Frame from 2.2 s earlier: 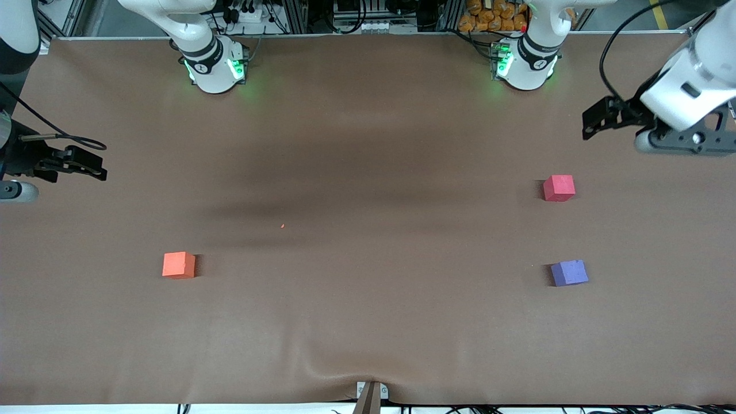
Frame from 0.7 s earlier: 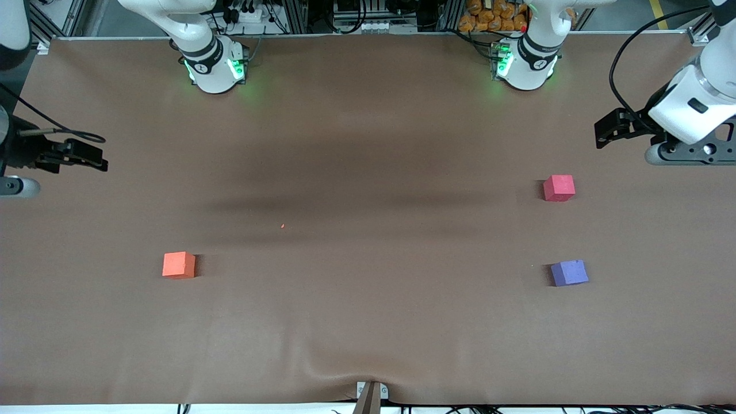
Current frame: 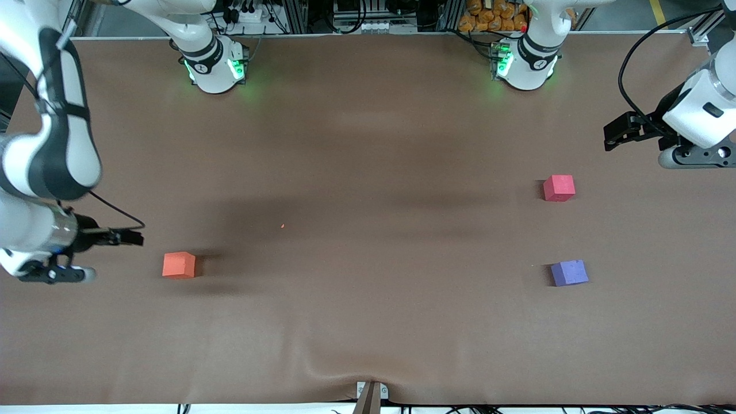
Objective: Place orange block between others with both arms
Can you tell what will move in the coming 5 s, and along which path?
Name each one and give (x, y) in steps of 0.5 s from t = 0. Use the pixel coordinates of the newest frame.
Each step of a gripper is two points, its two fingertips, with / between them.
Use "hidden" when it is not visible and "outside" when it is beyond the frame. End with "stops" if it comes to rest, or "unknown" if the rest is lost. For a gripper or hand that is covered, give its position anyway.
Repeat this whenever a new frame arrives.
orange block: (178, 265) (178, 265) (178, 265) (179, 265) (179, 265) (188, 265) (199, 265) (209, 266) (262, 258) (315, 244) (353, 227)
robot's right gripper: (104, 241)/(140, 241) (131, 260)/(163, 260) (141, 266)/(172, 266) (151, 266)/(181, 266) (162, 267)/(192, 266) (167, 271)/(195, 268) (174, 271)/(191, 269) (193, 274)/(209, 271) (252, 263)/(267, 264) (308, 247)/(323, 250) (343, 230)/(358, 233)

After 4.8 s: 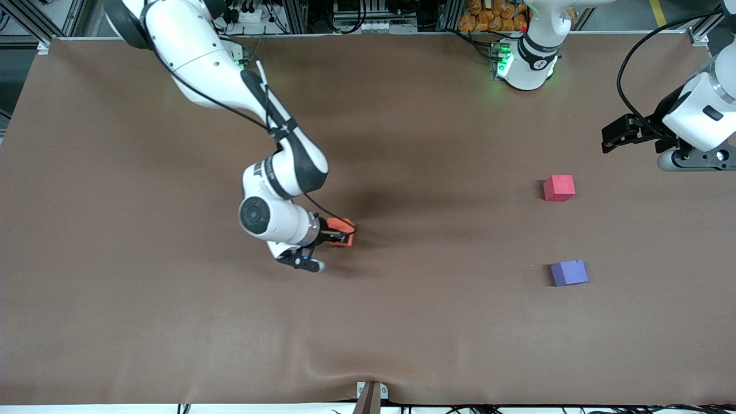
orange block: (340, 232) (363, 222) (372, 218) (375, 217) (375, 217) (375, 218) (375, 218) (375, 219) hidden hidden (530, 233)
robot's left gripper: (606, 149)/(654, 149) (605, 150)/(653, 150) (599, 156)/(646, 156) (558, 184)/(599, 186) (466, 203)/(502, 211) (400, 214)/(432, 220) (358, 214)/(388, 221) (359, 214)/(388, 219) (370, 221)/(387, 220) (462, 250)/(479, 241) (522, 237)/(539, 230)
robot's right gripper: (331, 235)/(345, 239) (357, 221)/(372, 225) (365, 218)/(382, 223) (359, 220)/(385, 228) (355, 230)/(381, 239) (297, 233)/(328, 242) (221, 208)/(258, 217) (135, 190)/(176, 196) (47, 199)/(93, 198) (23, 199)/(71, 196) (32, 198)/(80, 194)

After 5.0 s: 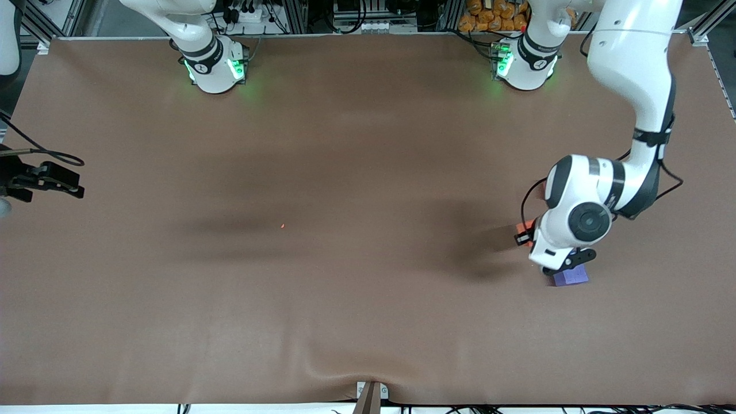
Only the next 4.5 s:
orange block: (530, 233) (549, 228) (567, 230) (562, 232) stops
robot's left gripper: (523, 236)/(540, 229) (541, 229)/(557, 223) (561, 232)/(577, 227) (554, 233)/(570, 229) (553, 236)/(569, 232) (550, 238)/(575, 232) (573, 232)/(606, 223) (591, 176)/(635, 171) (616, 146)/(665, 147) (614, 146)/(664, 148)
robot's right gripper: (33, 197)/(81, 194) (46, 192)/(92, 188) stops

